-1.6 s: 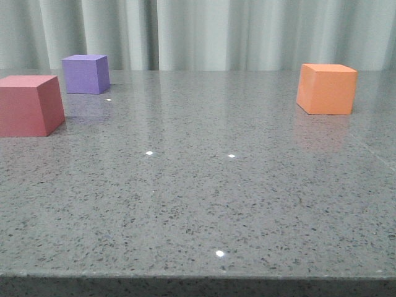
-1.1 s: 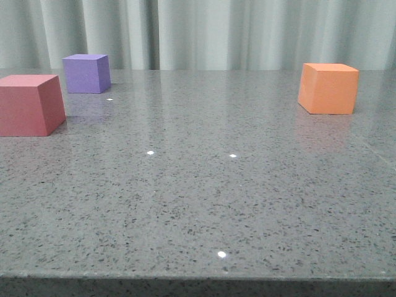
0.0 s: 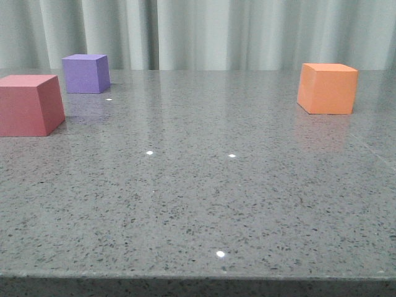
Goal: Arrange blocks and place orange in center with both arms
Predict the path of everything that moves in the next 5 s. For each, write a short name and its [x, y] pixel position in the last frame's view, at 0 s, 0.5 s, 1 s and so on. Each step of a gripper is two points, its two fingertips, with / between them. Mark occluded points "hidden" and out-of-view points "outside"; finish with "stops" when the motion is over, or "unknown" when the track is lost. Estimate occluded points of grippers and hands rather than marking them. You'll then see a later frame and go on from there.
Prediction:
orange cube: [327, 88] [327, 88] [327, 88] [327, 88] [329, 88] [299, 69] [225, 52] [173, 75] [174, 87] stops
right gripper: outside outside outside [334, 32]/[384, 37] [309, 68]/[362, 69] [278, 61]/[325, 57] [204, 43]/[250, 42] [151, 67]/[196, 69] [154, 64]/[209, 71] [183, 17]/[240, 24] outside

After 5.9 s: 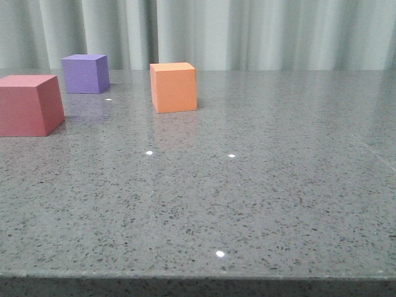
left gripper: outside outside outside outside outside outside outside outside outside [137, 39]/[205, 33] [143, 57]/[201, 54]

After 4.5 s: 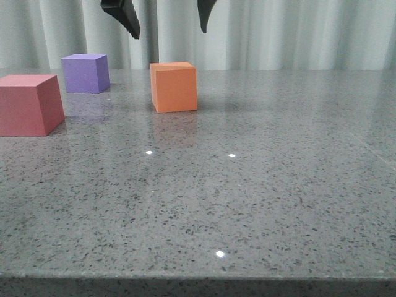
orange cube: [174, 87] [174, 86] [174, 85] [155, 34] [91, 3] [52, 27] [57, 62] [61, 76] [62, 85] stops
left gripper: [137, 39]/[205, 33] [143, 57]/[201, 54] [149, 76]/[198, 76] outside [28, 0]/[78, 2] [24, 21]/[74, 27] [30, 55]/[78, 63] [35, 68]/[84, 75] [35, 73]/[90, 79] outside outside

